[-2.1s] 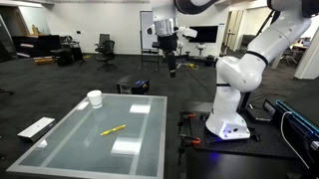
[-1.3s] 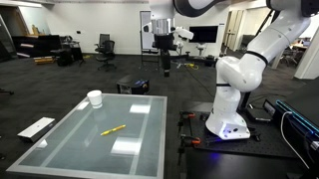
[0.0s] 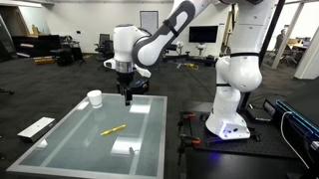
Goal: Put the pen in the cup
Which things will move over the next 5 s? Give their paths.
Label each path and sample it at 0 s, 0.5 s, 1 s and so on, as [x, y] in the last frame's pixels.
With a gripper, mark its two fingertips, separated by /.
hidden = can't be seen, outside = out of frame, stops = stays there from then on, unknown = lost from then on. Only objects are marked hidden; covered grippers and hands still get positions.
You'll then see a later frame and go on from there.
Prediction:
yellow pen: [113, 130] [113, 130] [113, 130] [113, 130] [113, 130] [113, 130] [113, 130] [113, 130] [113, 132] [109, 123] [108, 109]
gripper: [123, 95]/[127, 104] [119, 107]/[124, 117] [118, 115]/[123, 124] [118, 115]/[123, 124] [111, 116]/[116, 125] [106, 121]/[111, 129] [106, 127]/[109, 132] [108, 131]/[109, 132] [108, 134]/[109, 135] [104, 123]/[104, 125] [102, 107]/[102, 109]

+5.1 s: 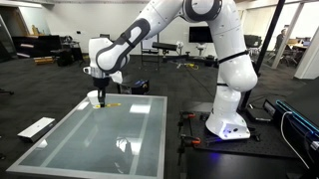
yellow pen: [107, 105] [107, 106] [104, 101] [100, 94] [97, 90] [95, 89] hidden hidden hidden hidden [92, 79]
gripper: [102, 105]/[102, 106] [103, 106]/[103, 108] [98, 101]/[97, 103] [95, 91]/[94, 93] [92, 86]/[91, 89] [91, 80]/[90, 82] [93, 77]/[91, 78] [91, 74]/[89, 75] [88, 73]/[86, 74] [88, 73]/[86, 75] [91, 74]/[89, 75]

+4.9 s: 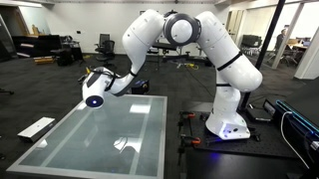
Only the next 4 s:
yellow pen: [92, 79] [93, 83] [93, 86] [93, 89] [93, 91] [93, 94] [92, 97] hidden hidden
gripper: [91, 74]/[88, 75] [92, 78]/[90, 79] [92, 81]/[90, 82] [92, 84]/[89, 84] [92, 86]/[90, 87] [95, 87]/[87, 90] [98, 86]/[85, 90] [98, 83]/[84, 86] [97, 75]/[82, 76]

